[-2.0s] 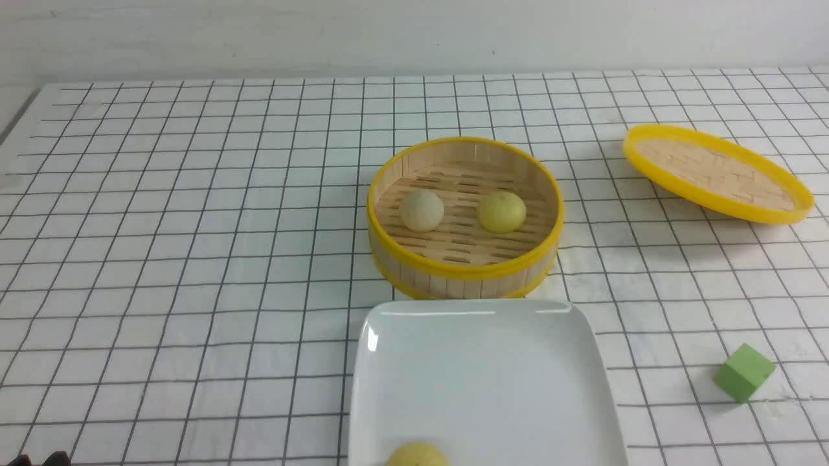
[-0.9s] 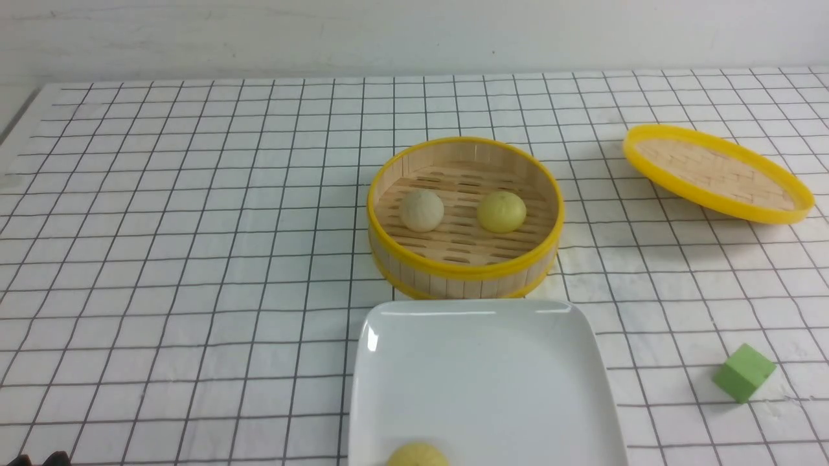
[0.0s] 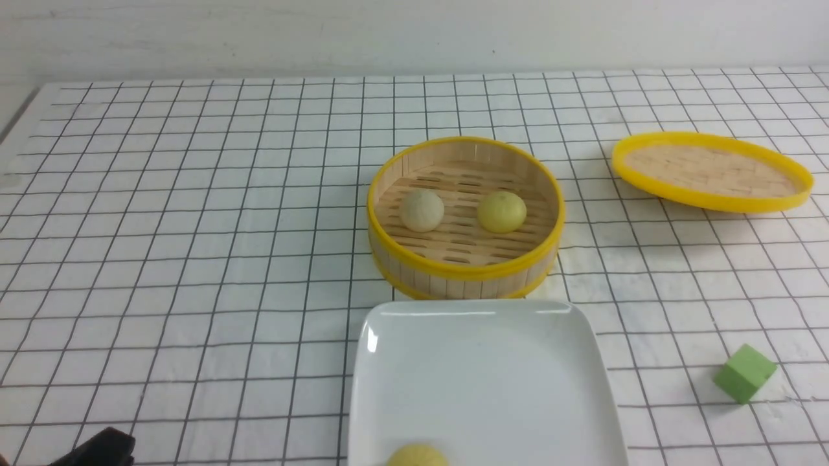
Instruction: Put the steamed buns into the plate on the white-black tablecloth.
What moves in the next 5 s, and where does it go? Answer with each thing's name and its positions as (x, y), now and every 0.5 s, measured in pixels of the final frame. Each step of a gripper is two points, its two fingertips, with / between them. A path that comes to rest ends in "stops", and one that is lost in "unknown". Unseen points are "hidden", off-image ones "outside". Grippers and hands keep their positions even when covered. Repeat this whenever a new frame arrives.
yellow steamed bun: (501, 211) (501, 211) (501, 211) (502, 213) (511, 234) (547, 330) (558, 417) (555, 417) stops
white steamed bun: (421, 210) (421, 210) (421, 210) (421, 210) (421, 210) (421, 210) (421, 210) (423, 211) (424, 213) (424, 214) (389, 160)
robot's left gripper: (115, 457)/(117, 441) (113, 448)/(113, 448) (103, 448)/(105, 447) (104, 446)/(112, 444) (98, 449)/(120, 442) (96, 446)/(121, 438) (134, 371)/(165, 359) (335, 270)/(365, 266) (416, 185)/(451, 188) (431, 205)/(433, 205) (395, 142)/(397, 142)
robot's right gripper: outside outside (670, 319)/(679, 319) (515, 205)/(543, 198) (512, 205)/(515, 204) (538, 356)/(544, 353) (577, 321)/(597, 310) outside outside outside outside

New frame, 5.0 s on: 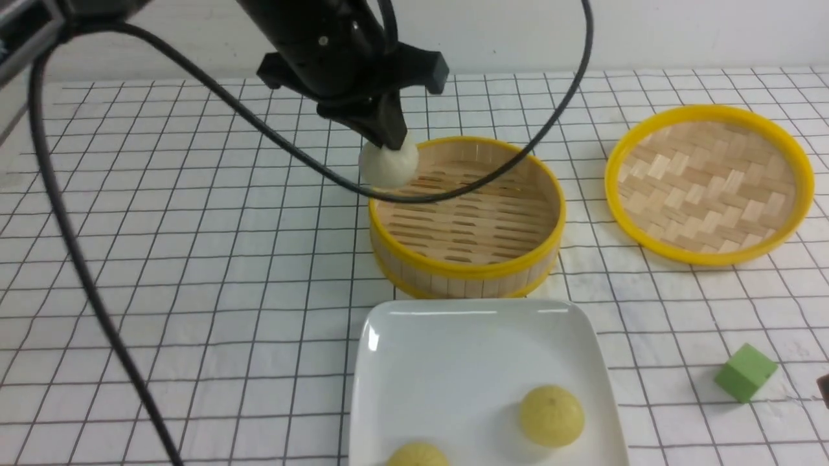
white steamed bun: (389, 160) (448, 377) (464, 388) stops
robot's left gripper: (395, 142)/(397, 142) (447, 351)/(459, 355) (440, 318)/(487, 332) (436, 326)/(436, 326) (433, 317)/(433, 317) (337, 233)/(337, 233) (138, 310)/(139, 310) (94, 340)/(97, 341) (34, 451)/(40, 451) outside outside

